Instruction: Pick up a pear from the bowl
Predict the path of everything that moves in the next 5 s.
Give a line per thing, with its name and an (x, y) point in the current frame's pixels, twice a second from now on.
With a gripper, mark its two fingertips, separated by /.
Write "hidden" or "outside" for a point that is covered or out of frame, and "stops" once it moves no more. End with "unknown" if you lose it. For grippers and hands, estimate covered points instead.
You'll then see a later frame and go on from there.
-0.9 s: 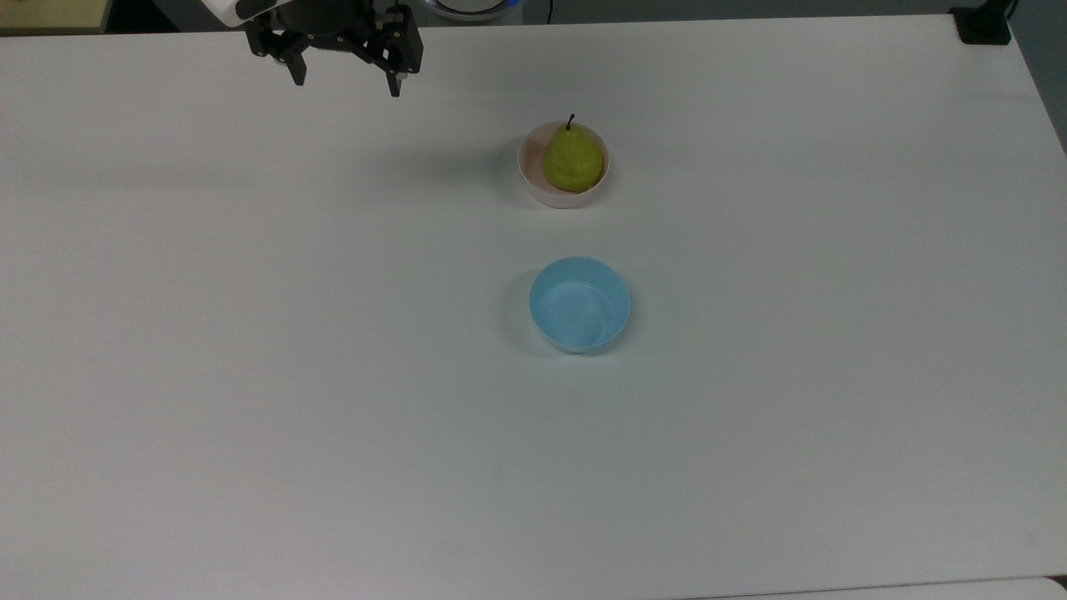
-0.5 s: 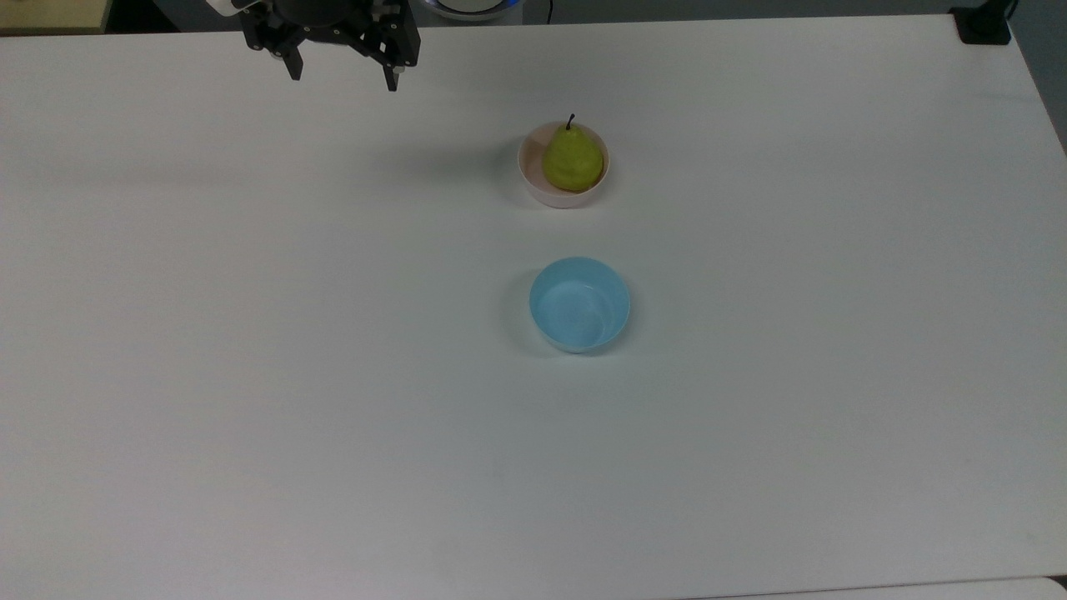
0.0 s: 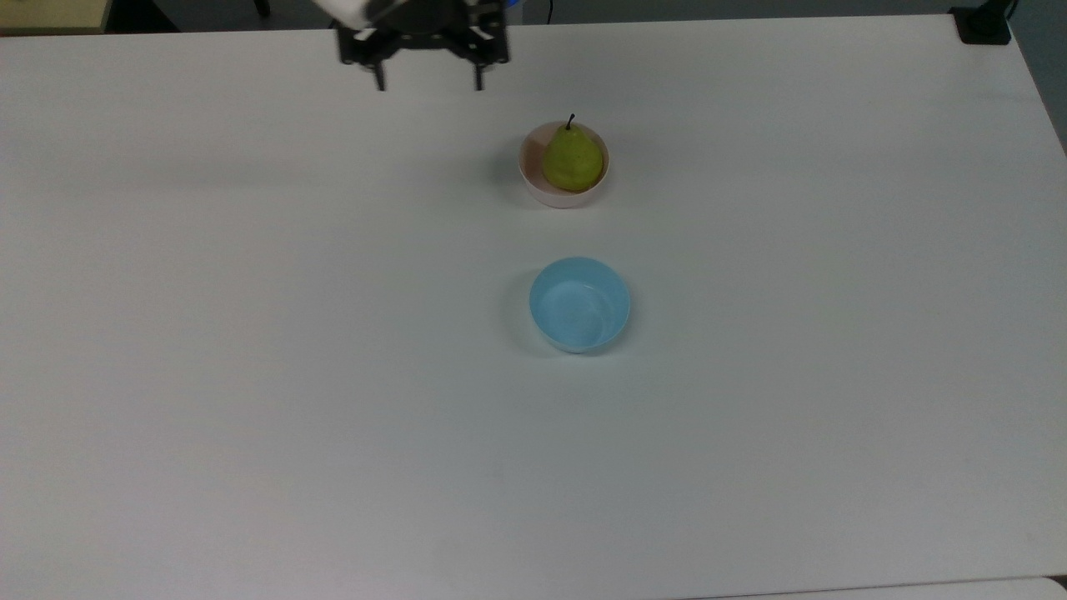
green pear: (572, 160) (572, 160) (572, 160) (572, 160) (571, 161) (568, 151) (530, 118) (428, 152) (412, 210) (413, 234) (412, 241)
gripper: (388, 84)/(475, 83) (503, 93)/(581, 79) (533, 122)/(599, 104) (545, 147)/(602, 132) (547, 166)/(595, 156) (548, 164)/(596, 155) (515, 110)/(571, 101) (389, 138)/(450, 136) (385, 209)/(441, 208) (386, 225)/(445, 223) (362, 218)/(436, 218)

